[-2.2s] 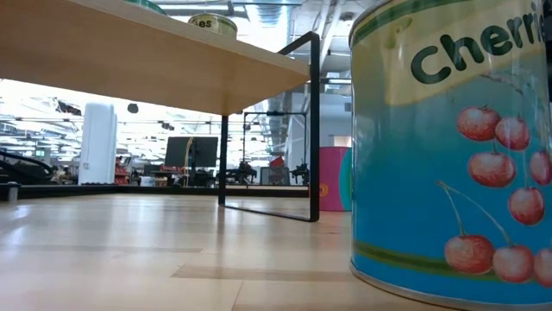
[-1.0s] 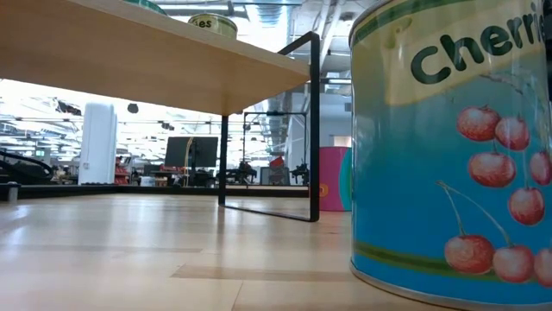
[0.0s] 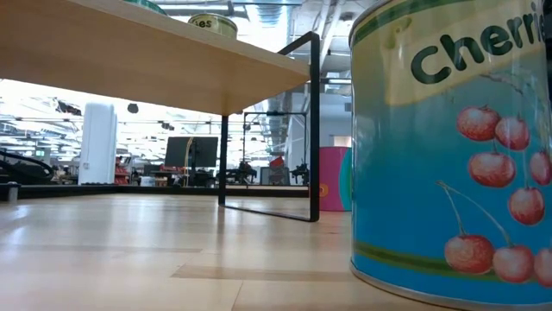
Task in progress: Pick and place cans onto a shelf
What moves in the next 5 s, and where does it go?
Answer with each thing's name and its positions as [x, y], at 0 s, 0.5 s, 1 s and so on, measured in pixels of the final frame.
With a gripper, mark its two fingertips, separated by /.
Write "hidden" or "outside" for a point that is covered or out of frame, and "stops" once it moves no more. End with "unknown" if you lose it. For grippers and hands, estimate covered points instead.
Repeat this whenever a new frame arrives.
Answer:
pink and teal can: [342, 179] [342, 179] [342, 179] [342, 179] [342, 179] [342, 179] [342, 179] [342, 179] [342, 179] [343, 174] [350, 150]
right gripper: outside outside outside outside outside outside outside [332, 121]/[364, 119] [338, 136]/[379, 135] [346, 150]/[375, 151] [349, 126]/[373, 127]

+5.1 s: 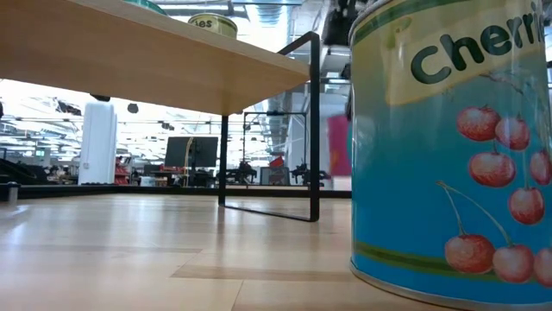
pink and teal can: [352, 145] [339, 46] [263, 0] [193, 0] [159, 0] [162, 0] [161, 0] [158, 0] [156, 0] stops
right gripper: [349, 121]/[373, 123] [355, 33]/[375, 36] outside outside outside outside outside outside outside outside outside
left gripper: [138, 76]/[141, 78] [139, 87]/[142, 89] [145, 82]/[147, 84] stops

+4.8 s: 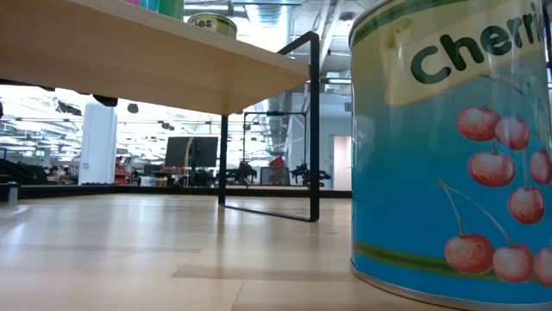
blue cherries can: [455, 150] [455, 150] [454, 150] [450, 149] [444, 117] [438, 40] hidden [249, 4] [249, 9] stops

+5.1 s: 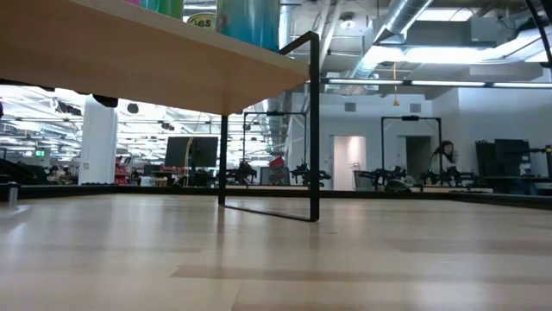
right gripper: outside outside outside outside outside outside outside outside [399, 56]/[402, 60] [411, 69]/[413, 72] [424, 84]/[427, 87]

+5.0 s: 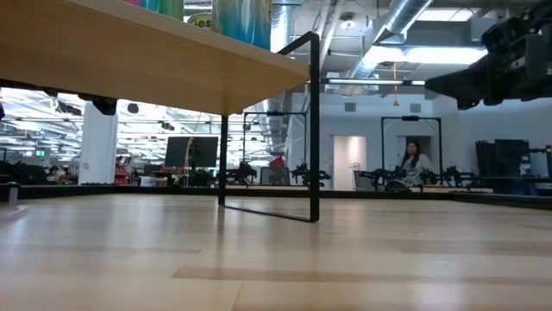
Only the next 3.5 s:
right gripper: [424, 83]/[427, 86] [423, 93]/[425, 97] [423, 100]/[425, 104] stops

